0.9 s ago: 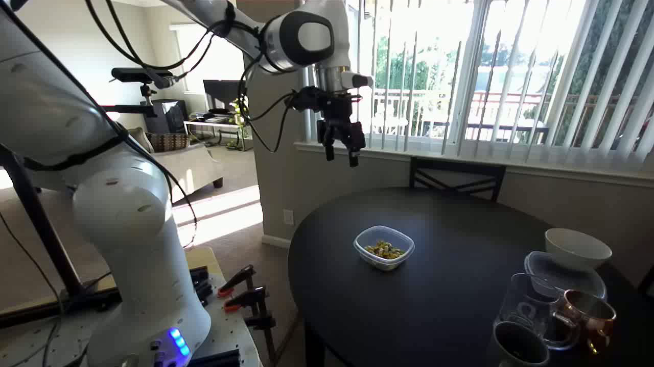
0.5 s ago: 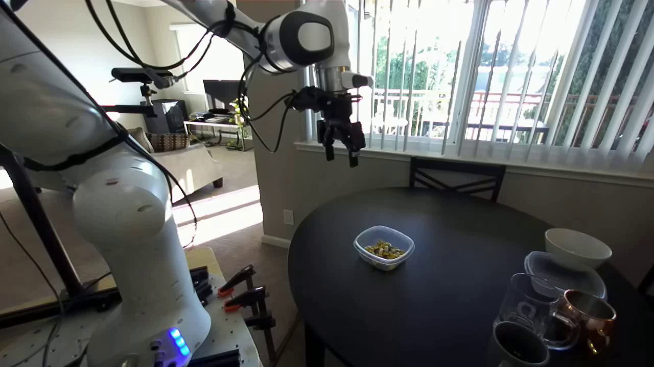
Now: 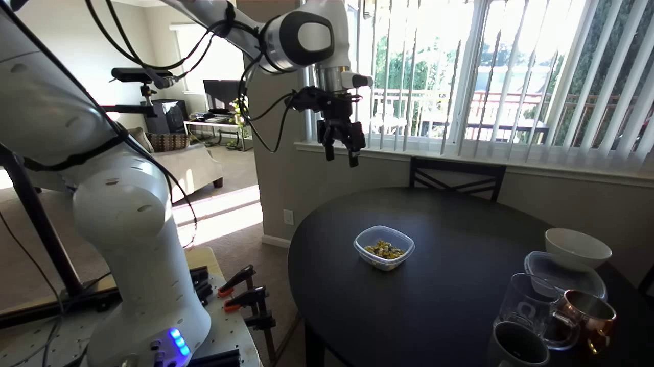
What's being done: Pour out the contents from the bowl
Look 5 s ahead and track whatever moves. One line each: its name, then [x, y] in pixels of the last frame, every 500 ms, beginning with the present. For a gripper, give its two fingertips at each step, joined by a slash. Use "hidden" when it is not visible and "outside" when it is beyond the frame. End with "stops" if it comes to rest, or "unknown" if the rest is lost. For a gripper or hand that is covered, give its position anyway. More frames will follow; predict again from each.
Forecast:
clear plastic bowl: [384, 248] [384, 248] [384, 248] [384, 248] [384, 248] [384, 248] [384, 248] [384, 248] [385, 249] [386, 251] [398, 251]
yellow snack pieces: [384, 251] [384, 251] [384, 251] [384, 251] [384, 251] [384, 251] [384, 251] [384, 251] [385, 252] [386, 254] [398, 256]
gripper: [353, 166]/[332, 161] [374, 142]/[353, 141] [378, 148]/[362, 142] [398, 176]/[377, 172] [409, 194]/[385, 193] [417, 195]/[394, 195] [412, 235]/[394, 231] [414, 253]/[397, 246] [418, 266]/[400, 255] [416, 268]/[405, 262] [416, 258]/[413, 256]

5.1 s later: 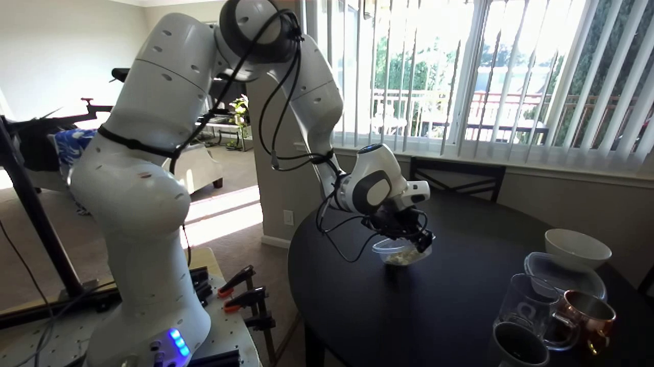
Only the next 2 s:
clear plastic bowl: [402, 251] [423, 231] [402, 210] [413, 217] [427, 236]
yellow snack pieces: [402, 257] [422, 239] [403, 224] [416, 235] [416, 262]
gripper: [423, 252]/[421, 251] [442, 228]/[441, 228] [416, 201]/[415, 202] [420, 200]/[420, 201] [435, 217]/[435, 218]

